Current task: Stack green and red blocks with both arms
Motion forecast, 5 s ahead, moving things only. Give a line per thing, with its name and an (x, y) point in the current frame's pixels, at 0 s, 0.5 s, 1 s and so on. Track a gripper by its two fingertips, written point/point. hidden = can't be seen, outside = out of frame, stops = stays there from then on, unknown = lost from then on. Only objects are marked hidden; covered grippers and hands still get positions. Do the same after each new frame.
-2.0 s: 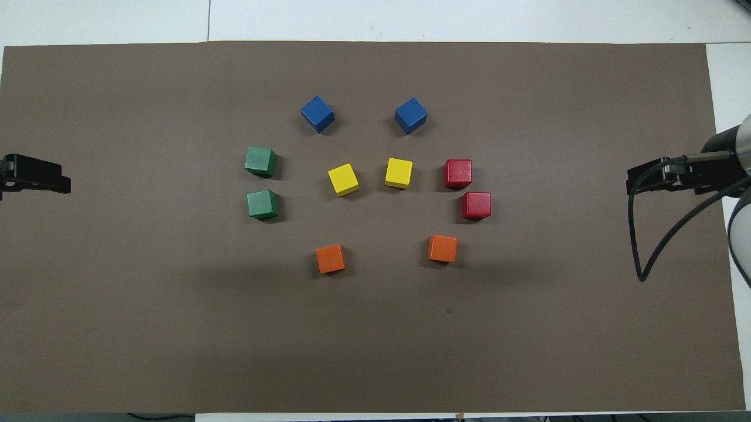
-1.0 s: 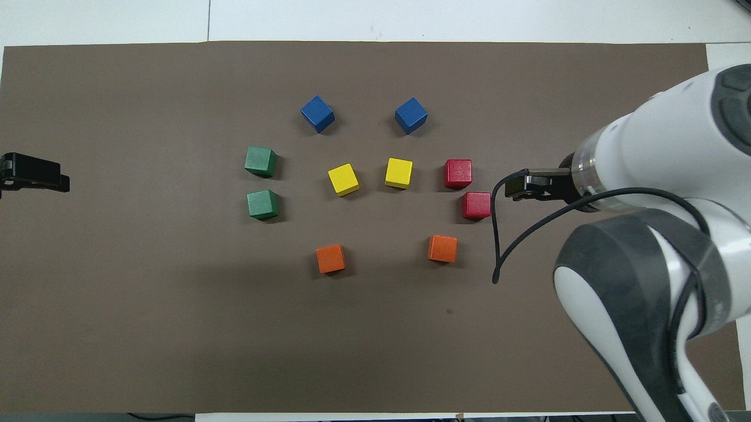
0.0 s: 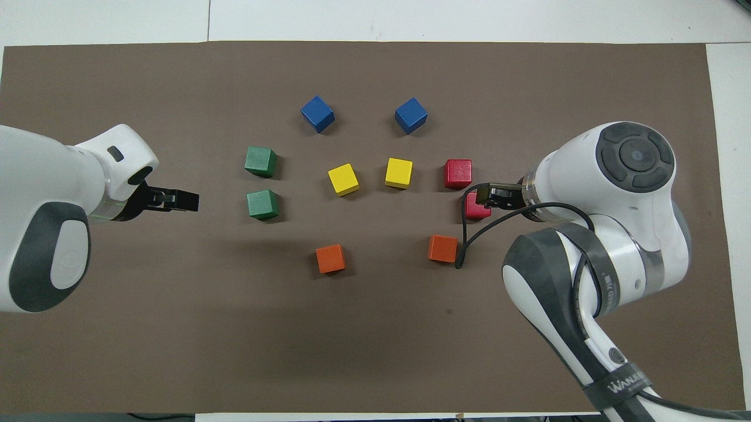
green block: (263, 205) (263, 205) (263, 205) (263, 205) (263, 205) (265, 205) (265, 205) (265, 205) (262, 204) (189, 195) (80, 208)
red block: (476, 205) (476, 205) (476, 205) (476, 205) (476, 205) (476, 205) (477, 205) (489, 203) (568, 188) (583, 185) (581, 185)
robot's left gripper: (191, 203)/(141, 200) (209, 203)/(160, 199) (228, 200)/(181, 196) (241, 195)/(195, 194) (267, 195)/(224, 197) (289, 196)/(248, 201) (285, 197)/(245, 201) (283, 200)/(248, 202) (277, 202)/(253, 204) (208, 187)/(182, 191) (96, 207)/(68, 207)
robot's right gripper: (537, 211)/(489, 203) (526, 205)/(480, 197) (517, 205)/(473, 195) (512, 202)/(470, 193) (500, 204)/(458, 196) (498, 207)/(457, 200) (494, 207)/(457, 201) (501, 205)/(477, 203) (592, 185)/(568, 186) stops

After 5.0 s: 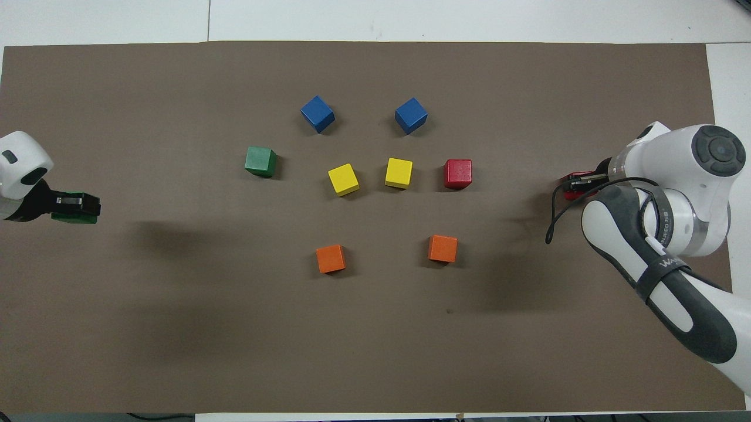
green block: (76, 209) (85, 223) (107, 231) (116, 238) stops
robot's left gripper: (94, 208)/(66, 208) (104, 224)/(79, 222) (121, 230)/(97, 229) (129, 235)/(106, 235) (132, 238)/(108, 238) (135, 239)/(104, 238) (108, 197)/(63, 195) (186, 144)/(139, 140) (254, 148)/(213, 138) (265, 151)/(225, 140) (278, 161)/(239, 151)
robot's right gripper: (591, 185)/(567, 187) (596, 184)/(563, 187) (612, 184)/(568, 188) (594, 167)/(538, 169) (518, 149)/(469, 147) (497, 149)/(451, 146) (490, 161)/(447, 159) (488, 165)/(445, 163) (485, 167)/(443, 165) (482, 172)/(441, 170) (480, 174)/(445, 172)

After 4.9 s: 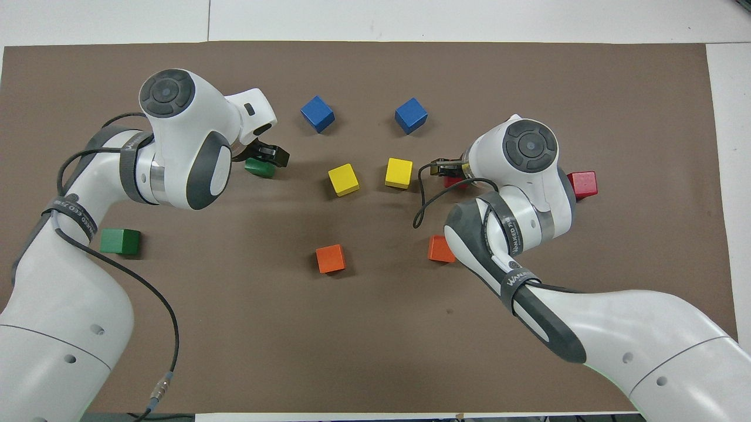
green block: (261, 162) (261, 162) (261, 162) (232, 158) (145, 169) (77, 210) (88, 223) (95, 228) (98, 230) stops
red block: (458, 173) (473, 177) (553, 170) (604, 166) (601, 169) (595, 173) (592, 176) stops
robot's left gripper: (278, 160)/(239, 150) (280, 164)/(242, 154) (276, 165)/(249, 158) (262, 156)/(239, 152) (142, 163)/(114, 164) (86, 210)/(59, 212) (106, 226)/(80, 227) (109, 226)/(85, 227) (112, 229)/(87, 229) stops
robot's right gripper: (481, 173)/(442, 171) (483, 175)/(459, 175) (584, 157)/(554, 161) (615, 163)/(587, 167) (613, 166)/(586, 169) (604, 170)/(579, 173) (602, 174)/(577, 178) stops

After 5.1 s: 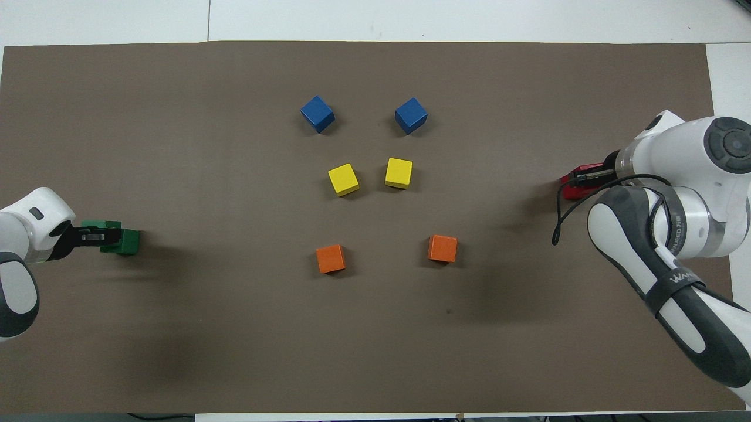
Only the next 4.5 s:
robot's left gripper: (115, 232)/(89, 232) (119, 231)/(76, 231) (103, 222)/(58, 221) (62, 200)/(11, 199) (29, 180)/outside (41, 167)/outside (54, 170)/outside (62, 168)/outside stops
robot's right gripper: (599, 177)/(574, 180) (611, 177)/(568, 182) (625, 180)/(579, 186) (662, 199)/(607, 207) (695, 215)/(633, 224) (688, 201)/(627, 210) (692, 198)/(631, 206) (705, 183)/(642, 191) stops

